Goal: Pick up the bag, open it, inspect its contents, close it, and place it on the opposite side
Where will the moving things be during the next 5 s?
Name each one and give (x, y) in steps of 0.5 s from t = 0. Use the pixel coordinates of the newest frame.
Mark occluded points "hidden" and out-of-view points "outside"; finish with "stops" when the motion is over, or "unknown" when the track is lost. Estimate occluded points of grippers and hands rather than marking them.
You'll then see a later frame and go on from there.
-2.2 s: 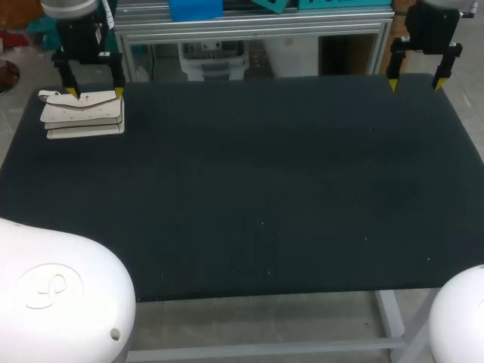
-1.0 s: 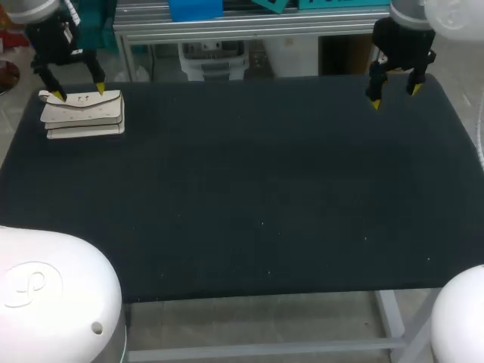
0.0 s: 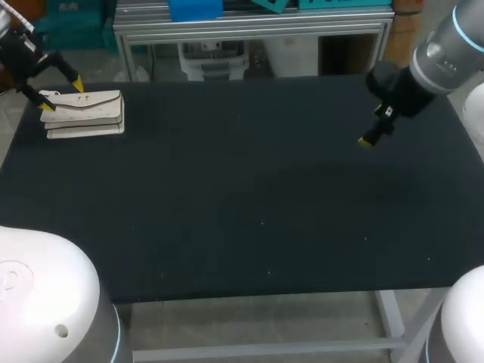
cream leather handbag: (83, 114) (83, 114) (83, 114) (83, 114) (84, 114) (101, 121) (126, 130) (132, 128) (155, 138) (175, 152) (187, 160)
robot's left gripper: (65, 97) (53, 94) (38, 100) (42, 104) (46, 108) (58, 112) (91, 120) (92, 119) (117, 123) (142, 146) (141, 148)
robot's right gripper: (373, 126) (353, 142) (341, 160) (331, 168) (330, 170) (334, 171) stops

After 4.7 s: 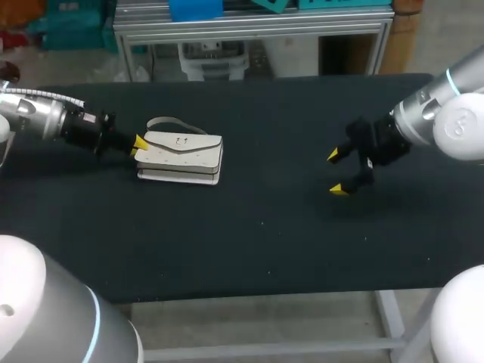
cream leather handbag: (179, 157) (193, 162) (221, 166) (238, 167) stops
robot's left gripper: (141, 147) (152, 157) (181, 166) (199, 166) (200, 168) (195, 166) (170, 154) (166, 150) (160, 147) (160, 138) (165, 145)
robot's right gripper: (335, 173) (335, 173) (335, 173) (335, 173) (335, 173) (335, 172) (328, 160) (316, 159) (305, 162) (301, 164) (294, 161)

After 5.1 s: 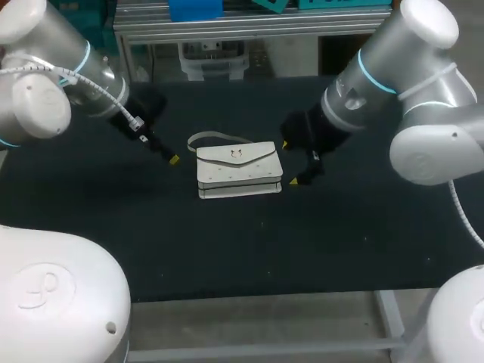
robot's left gripper: (164, 147) (162, 148) (168, 140) (177, 142) (178, 137) (178, 137) (178, 137) (186, 138) (194, 150) (208, 159) (216, 159)
robot's right gripper: (292, 162) (286, 164) (278, 166) (272, 164) (269, 167) (267, 167) (267, 171) stops

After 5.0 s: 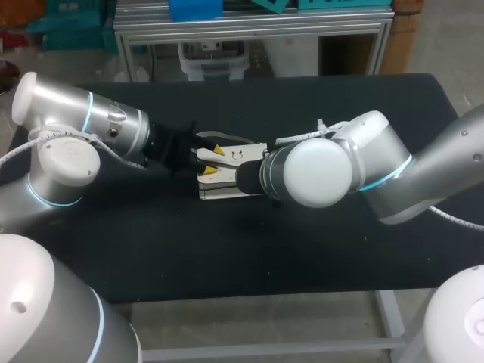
cream leather handbag: (236, 169) (236, 169) (235, 167) (235, 164) (235, 163) (236, 163) (237, 163) (235, 158) (233, 146) (231, 139) (237, 138)
robot's left gripper: (216, 159) (216, 159) (222, 152) (219, 135) (215, 130) (223, 137) (228, 134) (228, 130) (223, 113) (217, 101) (221, 97)
robot's right gripper: (266, 173) (266, 173) (266, 172) (265, 171) (265, 173) (265, 173) (265, 173) (264, 172) (268, 159) (280, 143) (285, 131)

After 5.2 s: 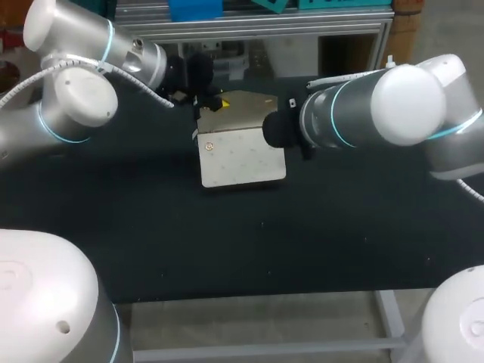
cream leather handbag: (240, 139) (242, 134) (243, 130) (244, 130) (246, 133) (246, 131) (245, 132) (244, 133) (243, 134) stops
robot's left gripper: (225, 101) (227, 100) (227, 92) (228, 93) (230, 94) (229, 90) (231, 93) stops
robot's right gripper: (282, 125) (272, 118) (266, 121) (269, 127) (267, 113) (263, 124) (266, 128) (262, 127) (263, 129) (262, 121) (265, 116)

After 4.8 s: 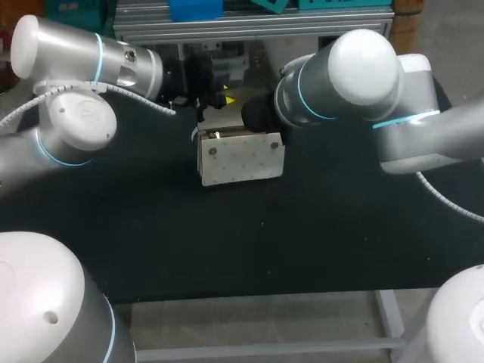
robot's right gripper: (264, 116) (262, 120) (258, 123) (259, 126) (260, 128) (257, 133) (257, 136) stops

